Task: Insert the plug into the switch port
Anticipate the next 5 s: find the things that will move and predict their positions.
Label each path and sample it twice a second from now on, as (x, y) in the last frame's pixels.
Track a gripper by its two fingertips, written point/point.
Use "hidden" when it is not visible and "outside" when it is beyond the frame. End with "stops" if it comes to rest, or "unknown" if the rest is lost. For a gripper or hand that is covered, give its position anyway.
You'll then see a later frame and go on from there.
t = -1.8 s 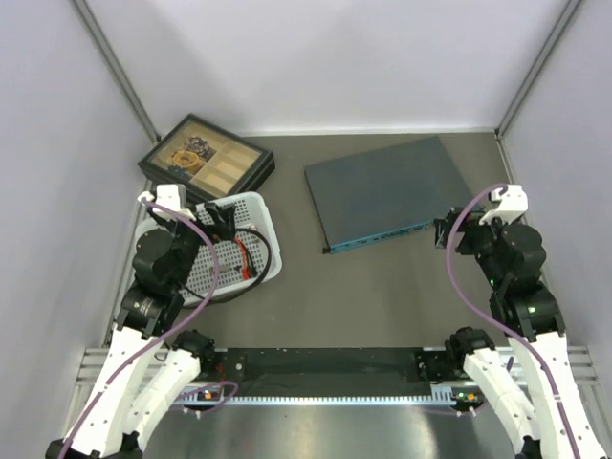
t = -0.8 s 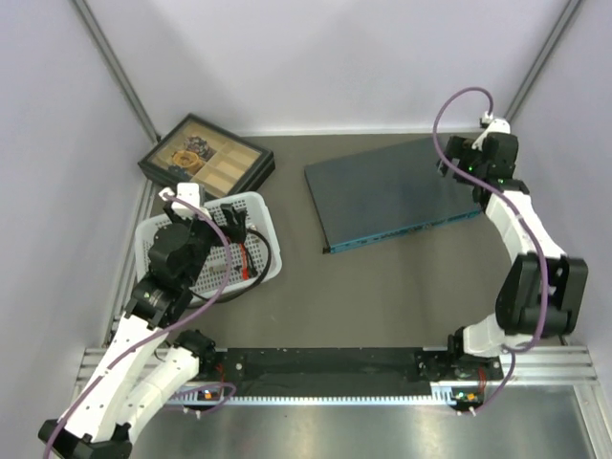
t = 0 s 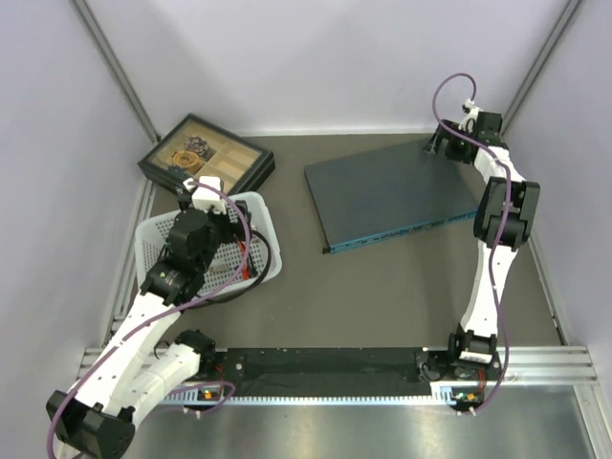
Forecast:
dark network switch with blue front: (388, 192) (387, 194) (363, 215) (350, 228) (346, 233) stops
white perforated basket: (208, 248) (208, 248) (208, 248) (203, 251) (196, 256) stops
small silver plug: (220, 269) (220, 269) (220, 269) (217, 271) (213, 273) (213, 273) (213, 273) (212, 274) (210, 276) (212, 261) (215, 242)
robot's left gripper: (213, 211)/(248, 213) (213, 211)/(248, 213) (215, 210)/(250, 213) (215, 210)/(250, 213) (208, 218)/(242, 214) (192, 254)/(221, 239) (200, 271)/(215, 259) (205, 276)/(213, 268) (202, 279)/(211, 269) (204, 273)/(205, 271) (204, 244)/(205, 242)
robot's right gripper: (424, 150)/(446, 156) (418, 160)/(439, 156) (393, 171)/(412, 159) (371, 192)/(388, 179) (391, 173)/(420, 163) (364, 230)/(392, 219) (362, 226)/(390, 214) (359, 229)/(386, 216) (357, 230)/(383, 216) (357, 230)/(383, 215) (350, 235)/(374, 219)

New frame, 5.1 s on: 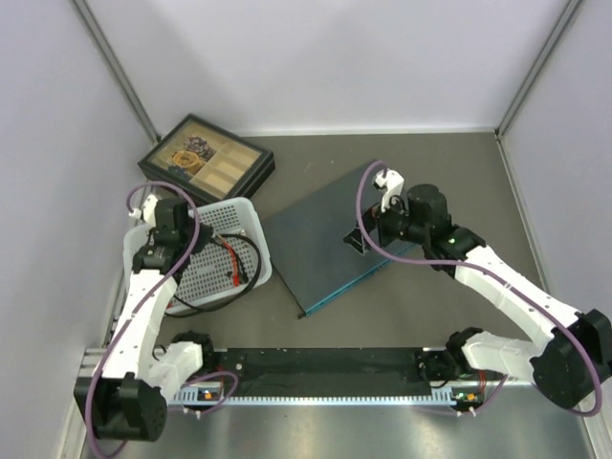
small silver plug: (216, 238) (245, 233) (273, 228) (282, 229) (282, 229) (282, 228) (310, 220) (314, 222) (314, 224) (309, 226) (302, 229)
robot's left gripper: (208, 231)/(209, 230) (239, 216)/(240, 214) (267, 220)/(268, 218) (277, 223)/(278, 222) (276, 223)/(277, 221) (269, 221)/(280, 210) (283, 212)/(300, 210) (311, 208)/(314, 210) (313, 210)/(314, 211) (311, 211)/(311, 211) (297, 216)/(297, 216)
robot's right gripper: (344, 237)/(366, 221) (318, 234)/(338, 219) (298, 240)/(318, 229) (280, 236)/(295, 227) (282, 234)/(287, 231) (286, 233)/(286, 233) (315, 226)/(315, 226) (318, 229)/(318, 229) (317, 227)/(317, 227) (313, 231)/(317, 228) (307, 249)/(327, 223)

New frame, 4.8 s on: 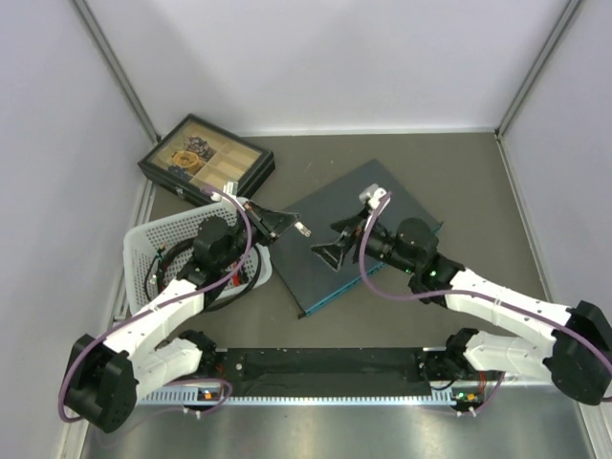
small silver plug: (302, 229) (302, 229) (303, 230) (303, 230) (307, 230) (342, 256) (363, 269) (363, 278) (363, 286) stops
robot's left gripper: (299, 215)/(299, 215) (298, 218)/(298, 218) (299, 219)/(299, 218) (301, 220)/(301, 219) (302, 220)/(304, 218) (297, 217)/(317, 212) (311, 209)/(335, 213) (313, 214)/(338, 219) (311, 225)/(338, 232) (302, 229)/(329, 238) (300, 229)/(328, 237)
robot's right gripper: (311, 245)/(330, 225) (304, 237)/(319, 217) (301, 237)/(312, 222) (302, 233)/(310, 222) (308, 230)/(309, 229) (349, 262)/(350, 261) (368, 271)/(369, 270) (365, 291)/(366, 290) stops

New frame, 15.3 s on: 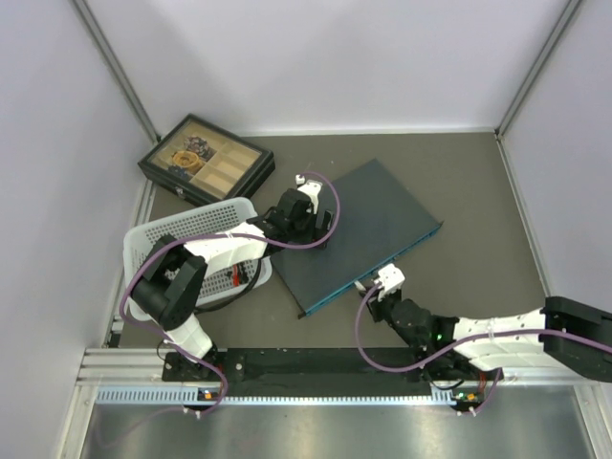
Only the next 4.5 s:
small silver plug: (361, 287) (365, 285) (367, 277) stops
robot's left gripper: (299, 229)/(327, 238) (301, 232)/(328, 238) (336, 252)/(356, 250) (361, 259)/(367, 256) (366, 261)/(370, 259) (371, 263)/(371, 263) stops
robot's right gripper: (363, 287)/(364, 286) (371, 294)/(373, 294) (371, 278)/(372, 278) (371, 273)/(372, 273) (370, 273)/(371, 273) (371, 272)/(372, 271) (369, 275)/(378, 270) (366, 277)/(377, 271) (365, 276)/(374, 271) (366, 274)/(367, 273)

